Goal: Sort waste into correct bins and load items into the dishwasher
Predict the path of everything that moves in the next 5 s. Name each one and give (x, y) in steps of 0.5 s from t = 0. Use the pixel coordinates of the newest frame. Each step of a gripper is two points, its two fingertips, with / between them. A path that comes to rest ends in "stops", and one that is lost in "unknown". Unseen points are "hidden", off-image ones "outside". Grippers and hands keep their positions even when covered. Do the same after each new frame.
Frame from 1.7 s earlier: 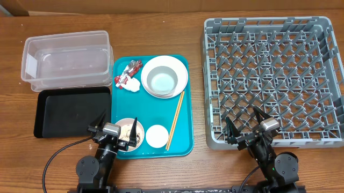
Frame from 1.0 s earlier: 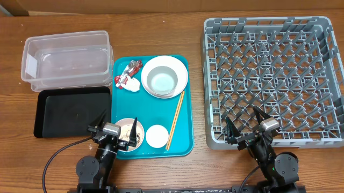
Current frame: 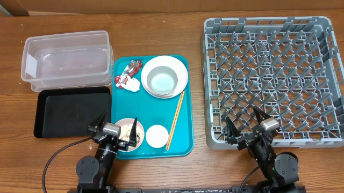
robot's left gripper: (107, 110)/(135, 118) (107, 110)/(135, 118) (107, 110)/(135, 118) (107, 110)/(135, 118) (102, 110)/(131, 117) (117, 108)/(144, 123) (110, 96)/(142, 118) (141, 71)/(159, 89) (140, 116)/(166, 120) (144, 132)/(164, 136) (143, 134)/(161, 135)
robot's right gripper: (228, 117)/(255, 108) (228, 117)/(255, 108) (228, 117)/(255, 108) (228, 117)/(255, 108) (228, 117)/(255, 108) (224, 120)/(248, 108) (230, 110)/(257, 98) (207, 89)/(230, 83) (203, 92)/(225, 89) stops

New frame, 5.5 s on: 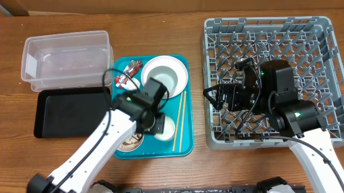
white cup: (164, 129) (166, 86) (170, 85) (172, 91) (196, 97) (234, 104) (256, 110) (255, 113) hidden (255, 113) (255, 113)
robot's left gripper: (153, 128)/(153, 128) (154, 85)/(154, 85) (160, 83)/(160, 83) (168, 88)/(168, 88) (161, 87)/(171, 88) (144, 87)/(162, 86) (141, 88)/(161, 87) (140, 92)/(162, 91) (99, 85)/(132, 83) (72, 94)/(112, 93) (75, 90)/(114, 89)
robot's right gripper: (204, 93)/(226, 90) (194, 84)/(207, 76) (176, 101)/(179, 82) (171, 100)/(174, 85) (178, 96)/(182, 85) (243, 101)/(259, 107) (251, 110)/(272, 120) (234, 90)/(260, 99) (170, 95)/(190, 91) (164, 73)/(182, 73) (176, 82)/(179, 83)

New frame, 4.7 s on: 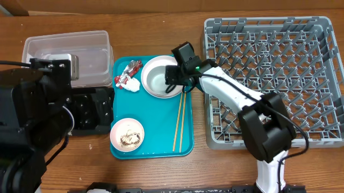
pale grey bowl: (162, 80) (161, 83) (220, 73) (278, 64) (297, 63) (297, 61) (271, 57) (275, 60) (307, 66) (292, 64) (275, 63)
robot's left gripper: (73, 93)/(113, 91) (76, 89)/(115, 87) (80, 85)/(118, 83) (83, 82)/(120, 79) stops
robot's right gripper: (170, 76)/(185, 77) (179, 84)/(179, 84) (221, 57)/(221, 58) (307, 75)/(307, 75) (321, 85)/(321, 85) (307, 77)/(307, 77) (279, 71)/(279, 71) (289, 67)/(290, 67) (321, 81)/(321, 81) (298, 76)/(298, 76) (288, 76)/(289, 76)

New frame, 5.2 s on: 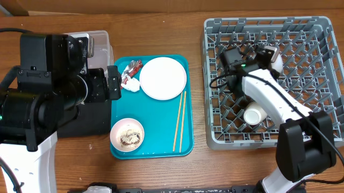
pale grey bowl: (268, 63) (257, 68) (251, 72) (245, 75) stops
pale pink plate: (163, 78) (163, 78) (163, 78) (163, 78) (163, 78) (163, 78) (160, 79) (155, 86) (184, 56) (272, 42) (315, 46)
crumpled white napkin: (131, 85) (131, 85) (131, 85) (131, 85) (131, 85) (131, 85) (129, 87) (121, 100) stops
robot's right gripper: (279, 76)/(281, 77) (260, 76)/(269, 78) (251, 76)/(260, 77) (183, 80)/(196, 79) (170, 96)/(181, 100) (168, 94)/(178, 100) (175, 96)/(175, 97) (181, 99)/(181, 99) (213, 63)/(214, 63) (311, 65)/(311, 65) (331, 71)/(332, 71)

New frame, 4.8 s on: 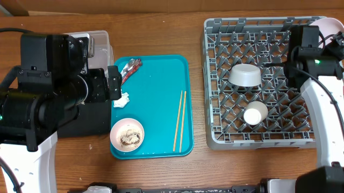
pale pink plate: (325, 40) (302, 55) (300, 56) (298, 58) stops
robot's right gripper: (337, 70)/(337, 70) (318, 75)/(318, 75) (296, 68)/(312, 76) (245, 59)/(261, 64) (189, 100)/(203, 97) (175, 105)/(189, 105) (163, 112)/(180, 112) (158, 113)/(183, 108) (164, 93)/(192, 83) (182, 89)/(215, 75) (216, 88)/(254, 78)

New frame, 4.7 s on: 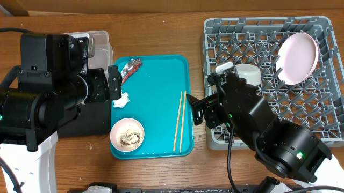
robot's right gripper: (188, 96)/(220, 82) (247, 86)/(289, 82) (242, 91)/(273, 90) (237, 110)/(264, 105) (234, 113)/(260, 109) (234, 113)/(260, 109) (234, 113)/(260, 109) (234, 113)/(260, 109) (234, 113)/(260, 109) (234, 113)/(260, 109) (244, 111)/(272, 102)

